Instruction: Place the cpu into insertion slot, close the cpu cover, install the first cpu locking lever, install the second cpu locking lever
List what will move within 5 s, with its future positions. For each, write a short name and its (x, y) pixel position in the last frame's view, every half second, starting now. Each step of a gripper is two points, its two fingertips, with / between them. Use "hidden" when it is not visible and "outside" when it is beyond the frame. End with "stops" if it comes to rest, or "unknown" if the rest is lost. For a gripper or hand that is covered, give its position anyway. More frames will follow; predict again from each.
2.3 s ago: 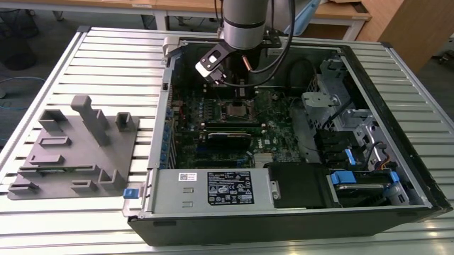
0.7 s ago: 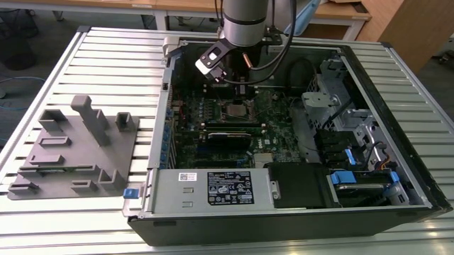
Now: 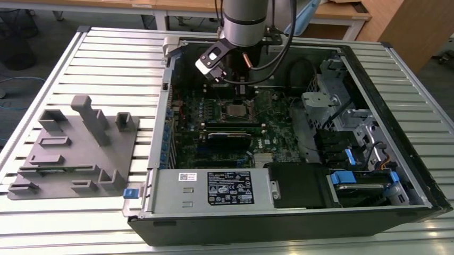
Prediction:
gripper: (238, 109)/(238, 109) (238, 107)/(238, 107) (239, 103)/(239, 103) (239, 100)/(239, 99) (240, 97)/(240, 97) (240, 97)/(240, 97) (245, 97)/(245, 97) (253, 97)/(253, 97) (262, 97)/(262, 97) (269, 97)/(269, 97) (276, 97)/(276, 97)

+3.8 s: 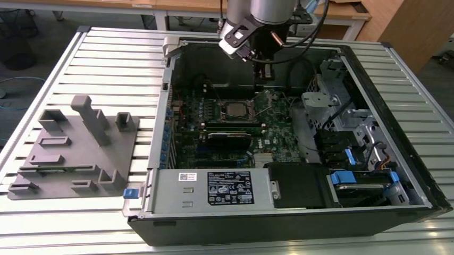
gripper: (258, 97)/(258, 97) (267, 97)/(267, 97) (274, 97)/(274, 97) (280, 97)/(280, 97) (280, 97)/(280, 97) (280, 99)/(280, 99) (280, 101)/(280, 101) (279, 104)/(279, 103) stops

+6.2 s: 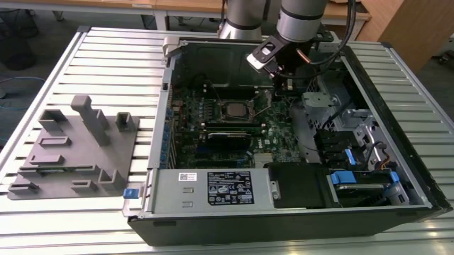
metal CPU socket cover: (262, 103) (257, 102) (248, 104) (238, 109) stops
gripper: (274, 106)/(274, 106) (267, 106)/(266, 106) (258, 106)/(258, 106) (254, 106)/(254, 106) (254, 106)/(254, 106) (254, 106)/(253, 106) (253, 106)/(253, 106) (248, 107)/(248, 107) (243, 108)/(243, 108) (241, 110)/(241, 110) (238, 111)/(238, 111)

